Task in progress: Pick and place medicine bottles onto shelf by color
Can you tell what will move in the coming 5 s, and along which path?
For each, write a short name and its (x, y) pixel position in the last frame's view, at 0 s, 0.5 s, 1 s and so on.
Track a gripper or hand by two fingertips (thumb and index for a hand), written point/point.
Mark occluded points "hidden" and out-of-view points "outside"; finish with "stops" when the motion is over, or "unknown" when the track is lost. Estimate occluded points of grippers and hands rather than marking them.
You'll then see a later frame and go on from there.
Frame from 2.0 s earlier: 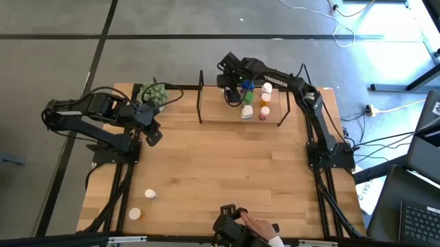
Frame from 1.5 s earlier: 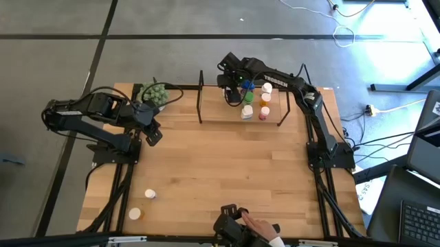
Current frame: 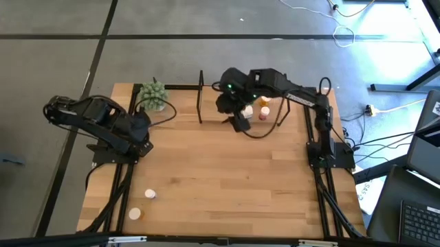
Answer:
robot's left gripper: (147, 142)/(147, 142) (137, 164)/(137, 164) (127, 187)/(127, 187) (121, 198)/(121, 198) (123, 199)/(123, 199) (127, 200)/(127, 200) (127, 201)/(127, 201) (132, 208)/(132, 208) (132, 208)/(133, 212) (131, 204)/(134, 215) (134, 209)/(135, 221)
robot's right gripper: (223, 123)/(218, 112) (223, 152)/(219, 139) (222, 162)/(220, 149) (225, 169)/(221, 156) (221, 167)/(218, 154) stops

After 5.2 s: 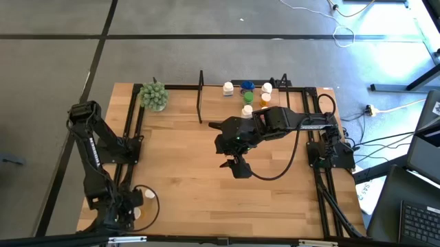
orange pill bottle with white cap: (136, 214) (136, 214) (136, 214) (136, 214) (136, 214) (136, 214) hidden hidden (132, 196) (146, 185) (167, 155)
robot's left gripper: (134, 209)/(135, 220) (131, 207)/(134, 219) (132, 205)/(134, 221) (135, 205)/(135, 221) (136, 204)/(136, 220) (137, 203)/(137, 219) (138, 203)/(139, 213) (136, 200)/(137, 209) (128, 202)/(129, 210) (145, 182)/(147, 189) (166, 151)/(168, 159)

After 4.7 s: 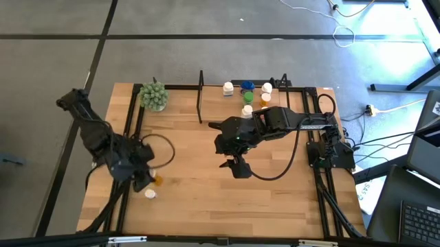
orange pill bottle with white cap: (155, 178) (176, 140) (197, 109) (216, 98) (221, 99) (223, 102) hidden hidden hidden hidden hidden
hand on the left: outside outside outside outside outside (211, 246)/(208, 237) (212, 243)/(212, 234) (212, 242)/(212, 232) (212, 243)/(212, 232) (212, 242)/(211, 233) (215, 241)/(214, 230)
robot's left gripper: (154, 173)/(156, 181) (172, 132)/(174, 141) (198, 103)/(200, 112) (216, 90)/(217, 99) (221, 96)/(221, 104) (226, 99)/(225, 107) stops
robot's right gripper: (220, 167)/(217, 154) (229, 158)/(225, 144) (240, 140)/(237, 126) (239, 130)/(238, 116) (233, 111)/(237, 98) (248, 92)/(258, 82) (248, 93)/(258, 83) (248, 93)/(258, 83) (243, 107)/(251, 96) (242, 114)/(249, 103) (242, 114)/(249, 103)

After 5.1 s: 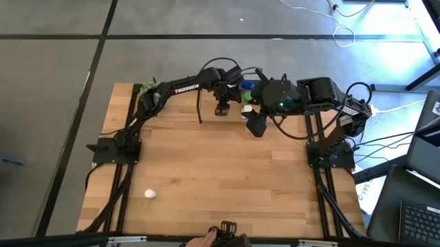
hand on the left: (215, 241)/(214, 229) (218, 239)/(215, 228) (220, 236)/(215, 227) (219, 239)/(217, 229) (209, 242)/(206, 234) (212, 239)/(209, 231) outside outside outside outside outside
robot's left gripper: (229, 101)/(228, 108) (229, 101)/(228, 109) (230, 98)/(228, 108) (230, 95)/(228, 106) (219, 101)/(218, 112) (224, 100)/(222, 111) (215, 98)/(215, 109) (194, 104)/(197, 116) (160, 136)/(164, 148) (142, 160)/(142, 173) (149, 180)/(145, 193)

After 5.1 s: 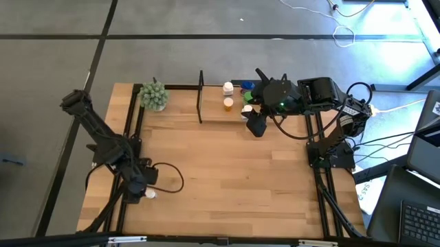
small white medicine bottle: (151, 194) (151, 194) (151, 194) (151, 194) (151, 194) (150, 194) (149, 172) (169, 135) (194, 97) (209, 95) hidden
robot's left gripper: (150, 184)/(146, 196) (149, 185)/(145, 197) (151, 184)/(147, 197) (152, 187)/(150, 199) (152, 189)/(150, 199) (151, 191)/(151, 197) (148, 172)/(148, 178) (159, 130)/(160, 136) (193, 93)/(194, 99) (215, 91)/(216, 96) (217, 92)/(218, 96)
robot's right gripper: (242, 114)/(248, 103) (242, 114)/(248, 103) (239, 130)/(241, 117) (237, 137)/(236, 124) (237, 137)/(236, 124) (237, 138)/(236, 124) (238, 137)/(235, 123) (240, 129)/(238, 116) (244, 122)/(243, 110) (242, 98)/(245, 86) (243, 94)/(247, 82)

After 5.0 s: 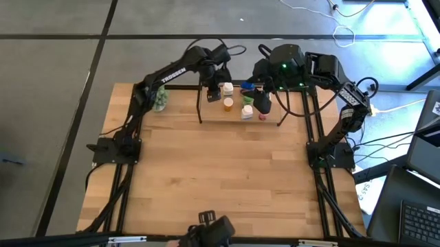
hand on the left: (196, 241)/(190, 231) (198, 237)/(193, 225) (197, 237)/(192, 226) (197, 237)/(192, 226) (197, 237)/(192, 226) (197, 237)/(191, 223) (197, 236)/(192, 220) (190, 242)/(185, 234) outside outside outside
robot's left gripper: (217, 92)/(218, 96) (217, 94)/(218, 98) (215, 97)/(216, 101) (216, 97)/(217, 101) (216, 97)/(217, 102) (215, 97)/(217, 102) (214, 95)/(217, 103) (213, 89)/(215, 99) (196, 86)/(198, 97) (165, 94)/(166, 96) (138, 96)/(138, 96)

